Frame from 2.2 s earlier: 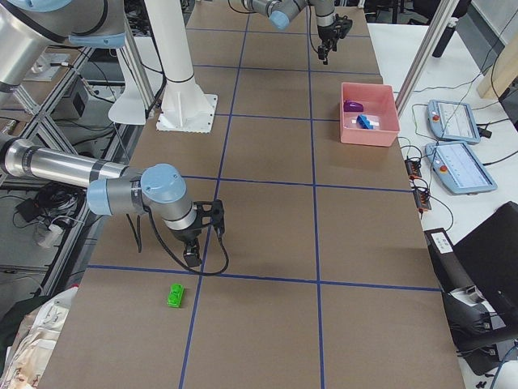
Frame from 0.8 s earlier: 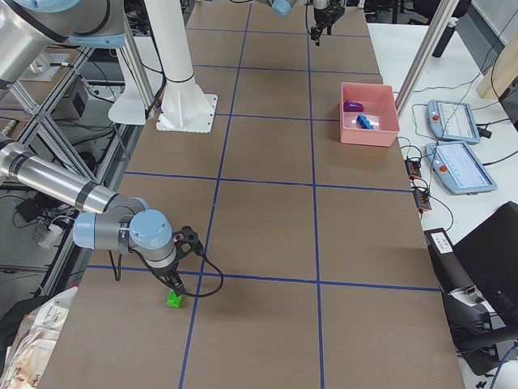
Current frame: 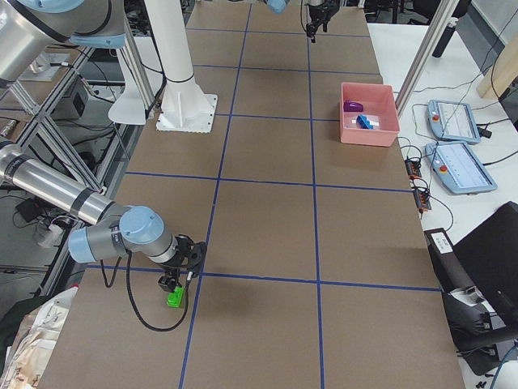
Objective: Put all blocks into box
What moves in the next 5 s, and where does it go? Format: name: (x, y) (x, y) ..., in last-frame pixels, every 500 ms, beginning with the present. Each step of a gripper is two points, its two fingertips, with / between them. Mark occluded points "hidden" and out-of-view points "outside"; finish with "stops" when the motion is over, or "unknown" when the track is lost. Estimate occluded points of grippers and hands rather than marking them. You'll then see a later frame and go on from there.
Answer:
green block: (175, 295) (175, 295) (175, 295) (175, 295) (175, 295) (174, 295) (174, 295) (173, 294) (175, 290) (184, 283) (226, 252)
robot's right gripper: (192, 258)/(181, 285) (196, 263)/(184, 290) (197, 261)/(193, 286) (179, 278)/(178, 304) (172, 275)/(176, 300) (169, 276)/(176, 297) (170, 277)/(179, 296) (172, 279)/(181, 296) (174, 281)/(179, 291) (190, 270)/(192, 278) (223, 246)/(224, 254)

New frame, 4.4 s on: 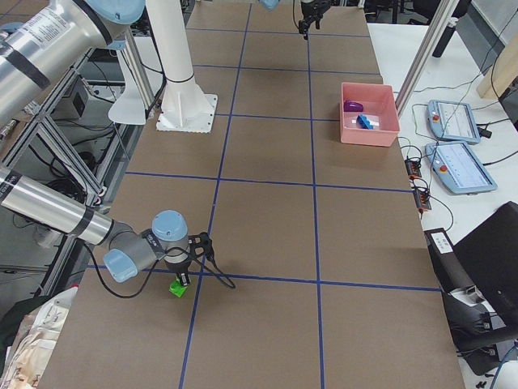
green block: (179, 287) (220, 256) (262, 226) (294, 194) (317, 162) (339, 130) (349, 122) (354, 125) stops
robot's left gripper: (317, 32)/(306, 42) (317, 32)/(306, 41) (320, 16)/(311, 24) outside/(306, 5) outside/(300, 0) outside/(298, 0) outside/(296, 1) outside/(296, 1) outside/(295, 2) outside outside
robot's right gripper: (188, 271)/(190, 279) (216, 250)/(217, 258) (270, 219)/(270, 227) (309, 171)/(309, 178) (336, 131)/(336, 138) (363, 104)/(362, 109) (376, 103)/(375, 107) (372, 87)/(369, 100) (352, 107)/(353, 122) (324, 166)/(330, 186) (289, 226)/(295, 254)

